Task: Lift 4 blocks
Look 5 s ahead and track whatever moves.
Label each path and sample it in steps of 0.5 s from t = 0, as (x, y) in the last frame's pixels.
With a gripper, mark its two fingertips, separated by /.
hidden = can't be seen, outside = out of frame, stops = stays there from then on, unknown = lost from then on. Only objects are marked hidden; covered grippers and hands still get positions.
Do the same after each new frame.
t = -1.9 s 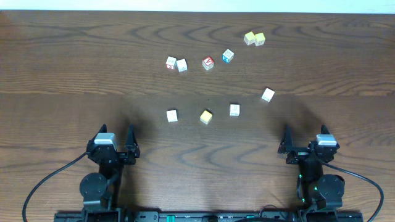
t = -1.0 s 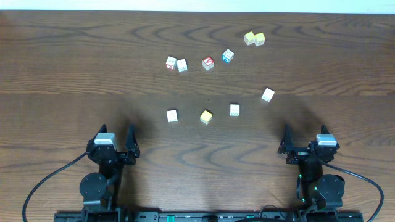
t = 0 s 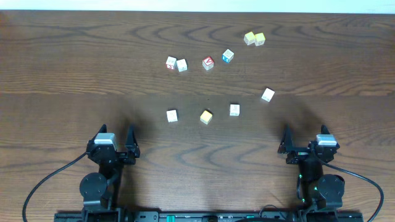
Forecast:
robot's left gripper: (106, 126)/(131, 126) (106, 126)/(131, 126) (106, 126)/(131, 126) (106, 126)/(131, 126) (147, 127)/(164, 142) (141, 121)/(160, 140) (143, 110)/(162, 113) (139, 125)/(167, 122) (144, 121)/(172, 114) (151, 119)/(177, 113) (158, 116)/(184, 112)

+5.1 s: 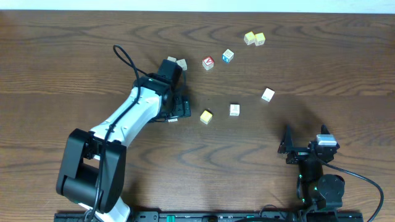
yellow block: (206, 117) (206, 117) (206, 117) (206, 117) (206, 117) (206, 117) (206, 117) (210, 118) (223, 117) stops
robot's left gripper: (158, 115)/(184, 112) (156, 114)/(180, 109) (157, 119)/(180, 115) (164, 118)/(179, 115) (170, 118)/(181, 117) (172, 116)/(180, 115) (177, 118)/(185, 118) (197, 120)/(204, 120) (209, 122)/(217, 123) (203, 117)/(211, 118) (191, 119)/(207, 119)

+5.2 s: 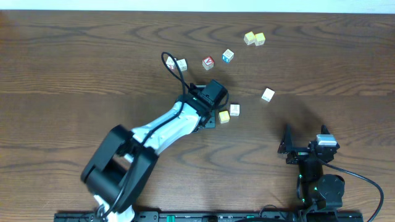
robot's left gripper: (190, 118)/(207, 118) (150, 110)/(177, 104) (108, 123)/(134, 108) stops
robot's right gripper: (287, 125)/(321, 126) (287, 125)/(321, 126) (287, 125)/(321, 126) (287, 125)/(321, 126) (287, 125)/(321, 126) (272, 129)/(294, 121) (287, 128)/(312, 114) (269, 91)/(298, 95) (228, 105)/(248, 104) (215, 119)/(233, 115) (212, 116)/(229, 111)

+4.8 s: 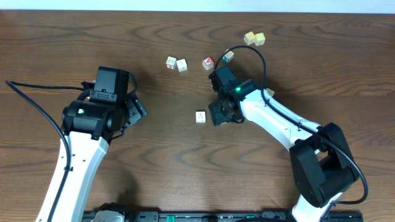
yellow block: (224, 117) (224, 117) (224, 117) (237, 117) (228, 121) (228, 121) hidden hidden (228, 120) stops
robot's right gripper: (215, 118)/(232, 113) (212, 113)/(228, 109) (219, 116)/(236, 113) (230, 114)/(248, 114) (218, 122)/(233, 120) (224, 121)/(232, 120) (225, 121)/(232, 121) (221, 120)/(229, 120) (225, 114)/(239, 114) (228, 97)/(245, 98) (230, 105)/(243, 106)

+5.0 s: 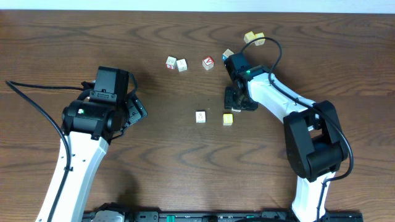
white letter block: (237, 107) (240, 110) (242, 114) (245, 117) (243, 117) stops
robot's right gripper: (230, 105)/(243, 106) (243, 110)/(251, 110) (243, 119)/(252, 120) (238, 118)/(246, 118) (233, 119)/(244, 120) (237, 112)/(250, 114) (221, 112)/(228, 111) (213, 122)/(213, 122) (217, 124)/(218, 124) (220, 123)/(220, 123) (223, 121)/(223, 121)

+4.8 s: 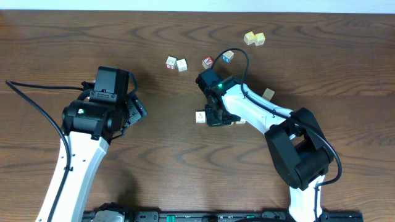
white letter block: (268, 95) (268, 95) (268, 95) (268, 95) (268, 95) (268, 95) (266, 99) (263, 106) (260, 113) (257, 116) (256, 117)
robot's right gripper: (221, 122)/(221, 122) (224, 120)/(224, 120) (225, 118)/(225, 118) (225, 101)/(229, 101) (261, 88)/(277, 91) (259, 89)/(276, 95) (266, 93)/(276, 98) (268, 99)/(275, 101) (258, 114)/(266, 115) (249, 116)/(258, 117) (253, 116)/(264, 118)

